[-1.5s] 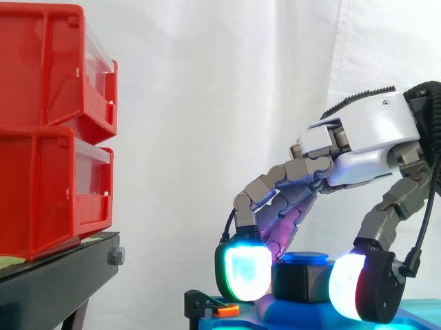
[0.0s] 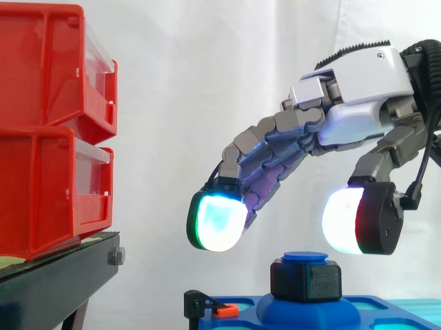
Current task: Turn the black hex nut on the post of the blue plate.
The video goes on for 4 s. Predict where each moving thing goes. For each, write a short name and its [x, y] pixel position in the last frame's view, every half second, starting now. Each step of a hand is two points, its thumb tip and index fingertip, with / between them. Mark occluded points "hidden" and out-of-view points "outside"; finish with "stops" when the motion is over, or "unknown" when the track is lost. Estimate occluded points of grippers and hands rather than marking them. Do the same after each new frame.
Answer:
five-fingered robot hand: [350, 250]/[218, 246] [390, 232]/[256, 239] outside outside outside outside outside outside outside

